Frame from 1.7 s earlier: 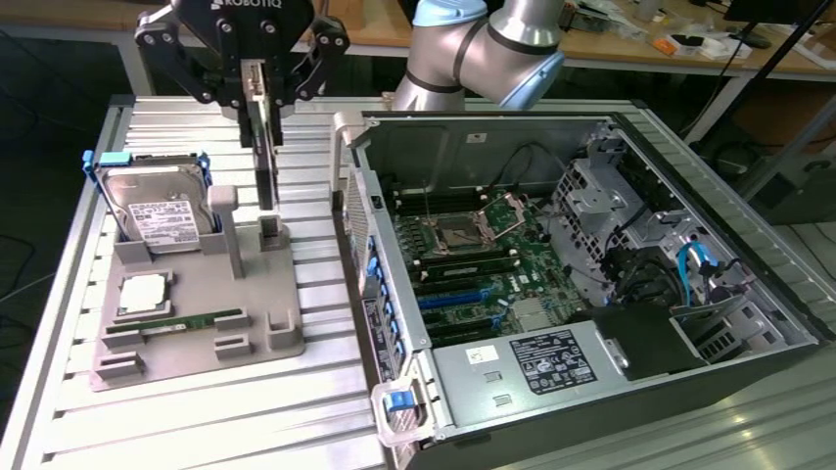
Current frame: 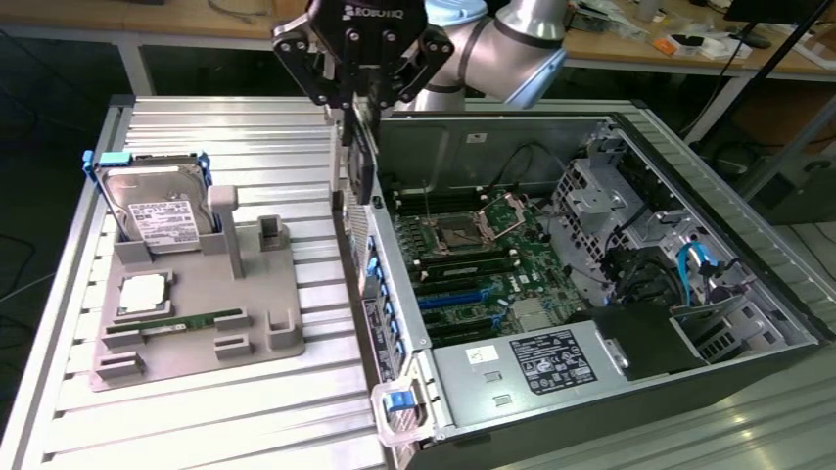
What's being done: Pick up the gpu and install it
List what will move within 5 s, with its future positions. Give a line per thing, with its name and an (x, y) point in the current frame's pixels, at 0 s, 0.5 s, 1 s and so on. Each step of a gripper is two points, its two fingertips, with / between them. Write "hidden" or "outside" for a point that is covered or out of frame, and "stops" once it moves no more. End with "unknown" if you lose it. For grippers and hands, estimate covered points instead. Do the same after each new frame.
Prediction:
graphics card: (361, 149) (395, 147) (421, 145) (442, 143) (466, 142) (487, 140) (507, 138) (522, 138) stops
gripper: (363, 136)/(343, 137) (392, 135)/(373, 136) (428, 134)/(410, 135) (452, 133)/(435, 135) (475, 133)/(458, 134) (499, 132)/(483, 133) (520, 131)/(504, 133) (539, 131)/(524, 133) (547, 131)/(532, 132) stops

